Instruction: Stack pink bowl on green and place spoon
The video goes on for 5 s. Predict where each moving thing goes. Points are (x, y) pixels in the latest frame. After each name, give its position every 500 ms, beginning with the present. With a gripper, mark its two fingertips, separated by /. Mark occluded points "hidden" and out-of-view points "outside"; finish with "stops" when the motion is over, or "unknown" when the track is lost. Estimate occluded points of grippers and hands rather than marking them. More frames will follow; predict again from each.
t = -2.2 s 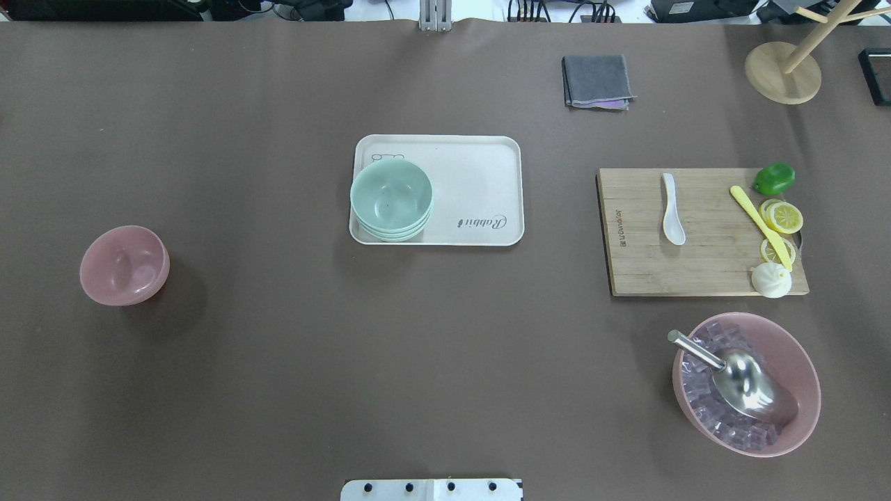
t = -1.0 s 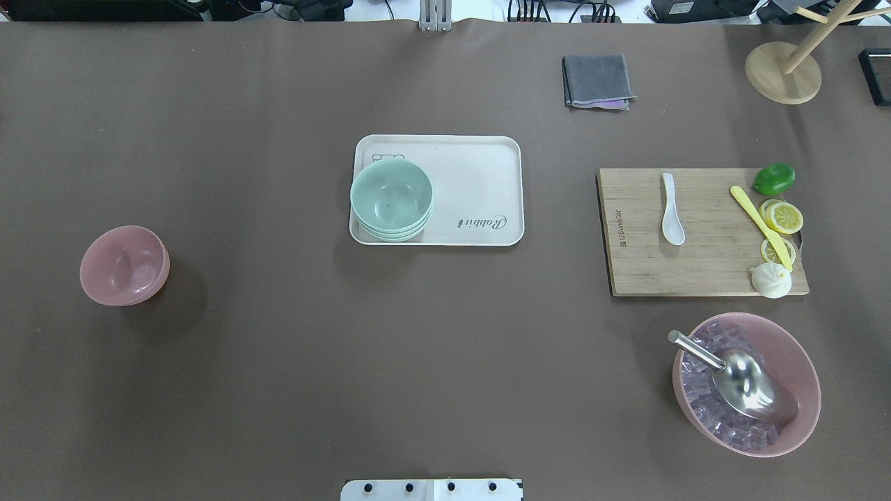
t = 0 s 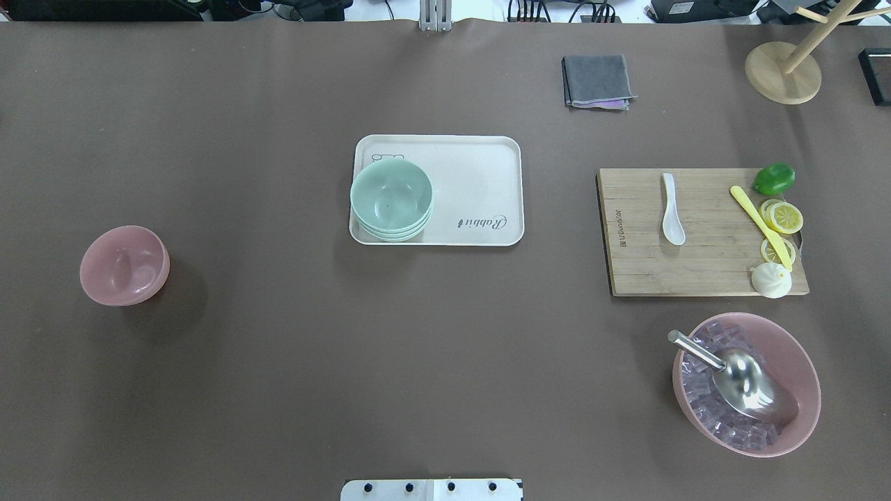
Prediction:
small pink bowl: (124, 266) (124, 266) (124, 266) (124, 266) (124, 266) (124, 266) (124, 266) (124, 266) (124, 259) (124, 245) (136, 202)
robot's left gripper: outside outside outside outside outside outside/(7, 134) (30, 185)/(81, 183) (55, 249)/(103, 249) (76, 259)/(103, 260) (100, 266)/(102, 266) (90, 207)/(92, 207)

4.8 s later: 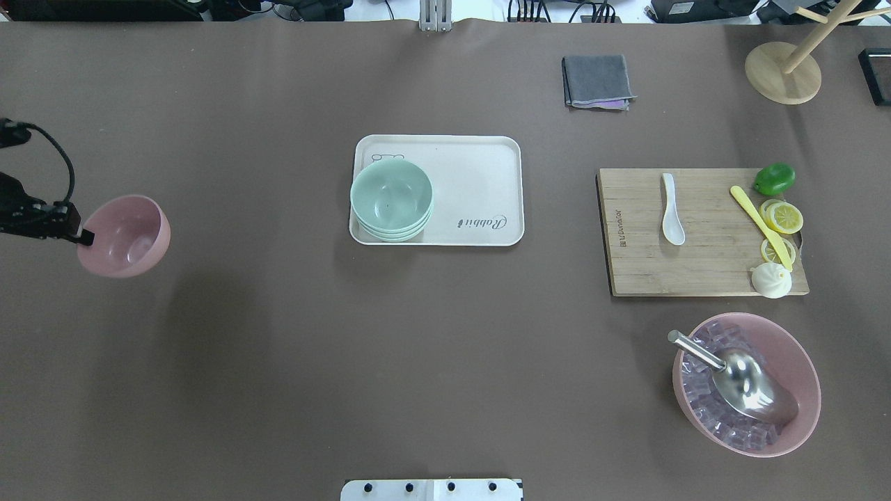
small pink bowl: (124, 237) (158, 136) (224, 84) (272, 94) (279, 99) (282, 102) (296, 114) (329, 138) (360, 164) (382, 188) (388, 192)
white soup spoon: (672, 213) (672, 213) (672, 213) (672, 213) (673, 213) (675, 218) (677, 204) (678, 186) (675, 175) (670, 170) (670, 170)
robot's left gripper: (91, 240)/(92, 240) (115, 146)/(117, 145) (183, 102)/(185, 101) (229, 113)/(231, 112) (234, 116)/(236, 115) (237, 119)/(239, 118) (246, 126)/(248, 125) (296, 154)/(298, 153) (322, 177)/(323, 177) (344, 198)/(345, 198) (350, 201)/(352, 200)
robot's right gripper: outside (783, 124)/(838, 129) (686, 174)/(737, 176) (655, 194)/(702, 194) (646, 202)/(687, 202) (656, 206)/(675, 206) (662, 196)/(671, 196) (664, 166)/(673, 167) (660, 159)/(669, 160) (655, 154)/(664, 155) (655, 153)/(664, 154)

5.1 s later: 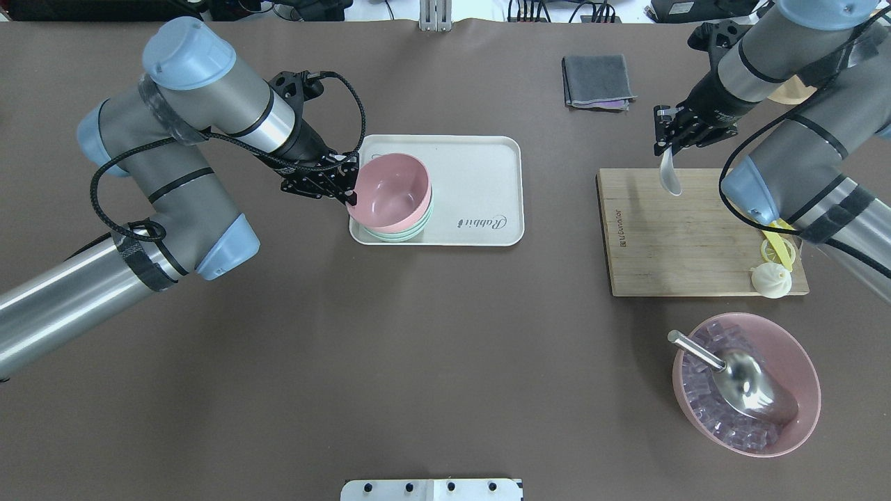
white soup spoon: (670, 170) (670, 170) (670, 170) (669, 170) (600, 156) (503, 139) (422, 173) (407, 179) (397, 184) stops
robot's left gripper: (351, 201)/(353, 200) (352, 197)/(354, 196) (354, 193)/(355, 193) (343, 192)/(369, 185) (300, 141)/(347, 118) (111, 102)/(157, 80) (50, 121)/(97, 105) (47, 125)/(94, 109) (47, 125)/(94, 109) (25, 115)/(74, 98) outside
robot's right gripper: (655, 153)/(663, 154) (654, 153)/(663, 154) (655, 153)/(664, 154) (654, 153)/(663, 154) (619, 128)/(628, 130) (494, 122)/(503, 126) (418, 151)/(428, 155) (400, 163)/(409, 166) (393, 161)/(411, 166) (392, 145)/(446, 163) (606, 161)/(669, 158)

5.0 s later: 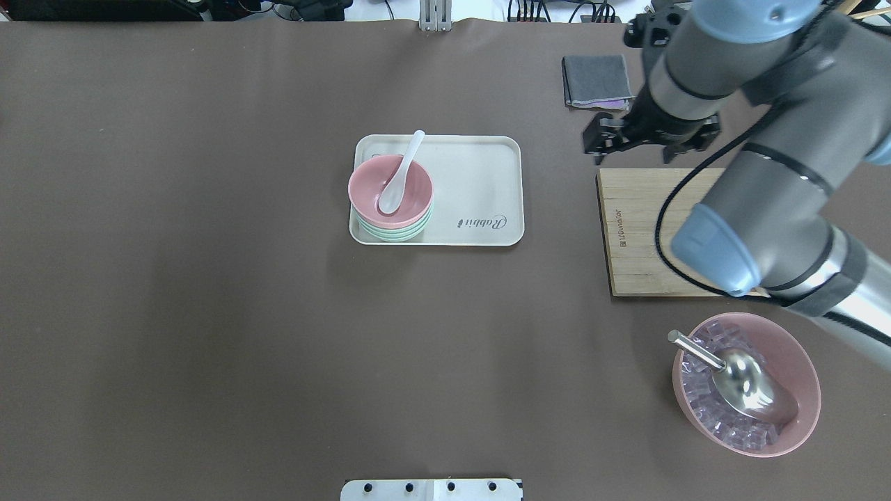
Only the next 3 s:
robot's right gripper: (591, 160)/(653, 160) (812, 153)/(876, 141) outside outside outside outside outside

